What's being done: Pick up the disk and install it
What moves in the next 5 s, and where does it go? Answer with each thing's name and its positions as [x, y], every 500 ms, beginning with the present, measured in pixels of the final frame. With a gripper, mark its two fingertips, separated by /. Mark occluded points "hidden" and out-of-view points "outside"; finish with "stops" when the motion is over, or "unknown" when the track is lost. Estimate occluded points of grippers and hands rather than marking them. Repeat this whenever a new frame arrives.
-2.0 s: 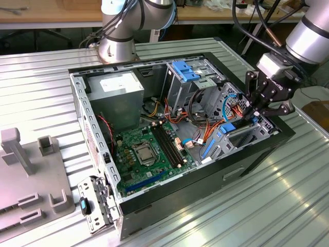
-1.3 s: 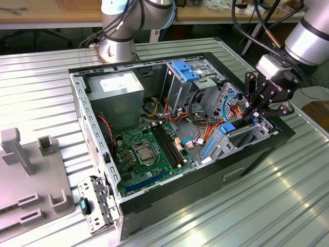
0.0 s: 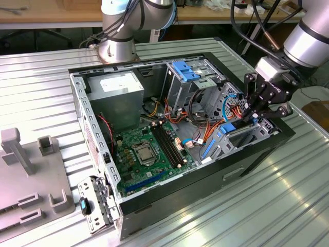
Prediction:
gripper: [247, 116]/[249, 118] [249, 113]/[252, 116] [250, 114]/[250, 114] [250, 114]/[250, 114] [249, 114]/[249, 114] [251, 111]/[251, 111] [255, 105]/[256, 105] [256, 99]/[256, 99] [247, 90]/[253, 96] [245, 89]/[251, 94] [243, 88]/[250, 93]

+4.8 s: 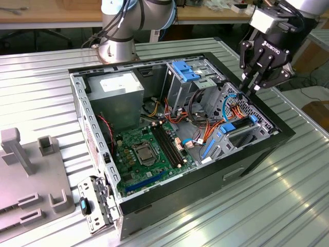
blue SATA cable: [227, 104] [227, 104] [227, 104] [227, 104] [228, 105] [229, 107] [228, 107] [228, 108] [227, 109] [227, 110] [228, 112]
gripper: [244, 88]/[250, 94] [242, 87]/[248, 92] [239, 87]/[245, 92] [239, 90]/[245, 95] [244, 95]/[250, 99] [244, 97]/[250, 102] [244, 101]/[251, 105] [243, 104]/[249, 108] [244, 107]/[246, 108] [243, 109]/[245, 110] [245, 112]/[248, 114]

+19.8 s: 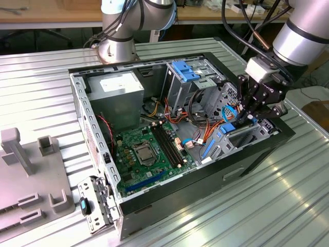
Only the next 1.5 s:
gripper: [241, 118]/[243, 120] [243, 114]/[246, 118] [245, 111]/[249, 115] [247, 113]/[247, 113]

